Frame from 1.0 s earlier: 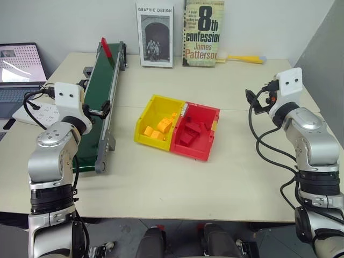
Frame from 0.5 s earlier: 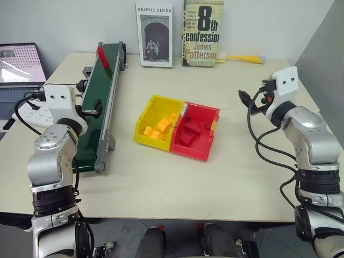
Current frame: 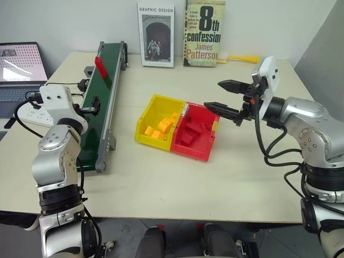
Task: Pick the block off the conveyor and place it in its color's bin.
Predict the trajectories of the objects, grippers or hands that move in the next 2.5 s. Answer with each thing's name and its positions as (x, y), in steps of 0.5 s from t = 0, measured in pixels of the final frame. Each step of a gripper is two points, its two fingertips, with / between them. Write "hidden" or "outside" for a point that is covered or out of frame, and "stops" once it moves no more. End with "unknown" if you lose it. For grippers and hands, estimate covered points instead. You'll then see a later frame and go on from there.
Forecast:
red block: (101, 67) (96, 81) (91, 95) (87, 110) (104, 115) (164, 106)
left gripper: (97, 97)/(68, 98) (97, 95)/(68, 96) (97, 95)/(69, 96) (93, 98)/(77, 101) (108, 99)/(101, 99) (182, 96)/(178, 92)
right gripper: (204, 104)/(218, 83) (204, 105)/(218, 84) (205, 105)/(220, 84) (205, 105)/(220, 84) (209, 107)/(224, 86) (223, 121)/(236, 97)

